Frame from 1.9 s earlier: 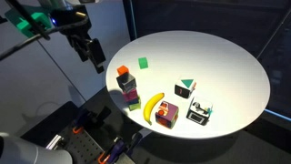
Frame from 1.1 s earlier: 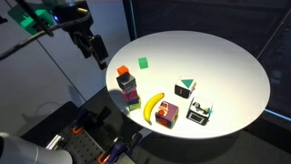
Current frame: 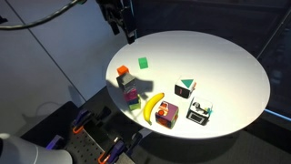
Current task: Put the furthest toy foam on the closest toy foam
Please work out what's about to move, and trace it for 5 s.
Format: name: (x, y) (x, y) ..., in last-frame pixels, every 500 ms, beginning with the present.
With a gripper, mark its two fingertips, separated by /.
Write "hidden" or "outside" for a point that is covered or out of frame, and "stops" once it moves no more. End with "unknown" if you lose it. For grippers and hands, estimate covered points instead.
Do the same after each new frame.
gripper: (131, 43)/(118, 35) (147, 42)/(133, 36) (158, 53)/(145, 46) (171, 58)/(157, 51) (182, 57)/(166, 51) (181, 57)/(165, 51) (183, 58)/(167, 51) (187, 61)/(171, 53) (191, 69)/(174, 61) (192, 77)/(176, 68) (194, 80)/(178, 73)

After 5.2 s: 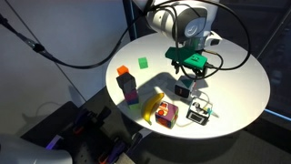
foam cube with teal triangle: (185, 87) (185, 87) (185, 87) (185, 87) (185, 87) (185, 87) (186, 87) (189, 85) (193, 81) (198, 78) (197, 79)
gripper: (195, 81)/(178, 73) (195, 82)/(178, 75) (196, 83)/(179, 77) (195, 83)/(178, 77) (195, 84)/(179, 78) (195, 86)/(178, 80) (192, 87)/(181, 82) (191, 84)/(187, 82) (196, 77)/(193, 76) (201, 74)/(197, 73) (199, 74)/(195, 73)

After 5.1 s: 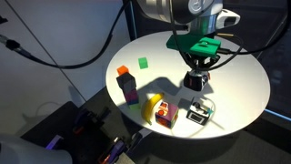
foam cube with teal triangle: (196, 79) (186, 90) (179, 96) (178, 100) (173, 100) (170, 98) stops
gripper: (198, 75)/(195, 73) (189, 85)/(185, 84) (182, 92)/(178, 90) (181, 96)/(177, 95) (174, 96)/(170, 95) (171, 94)/(168, 93) stops

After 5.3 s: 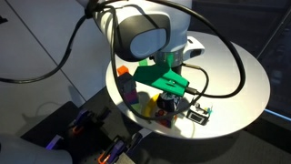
foam cube with teal triangle: (169, 100) (168, 102) (168, 105) stops
gripper: (170, 96)/(167, 95) (171, 98)/(167, 97) (171, 101)/(167, 99) (168, 103)/(165, 102) (171, 104)/(163, 101) (178, 105)/(157, 98) (179, 105)/(157, 96) (179, 97)/(156, 89) (177, 78)/(154, 71) (166, 61)/(147, 55) (156, 57)/(136, 52)

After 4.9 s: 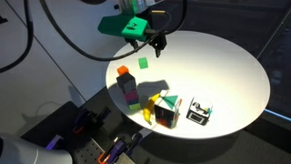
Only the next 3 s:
gripper: (157, 56)/(138, 52) (146, 63)/(125, 58) (138, 68)/(114, 60) (136, 62)/(112, 53) (128, 65)/(104, 54) stops

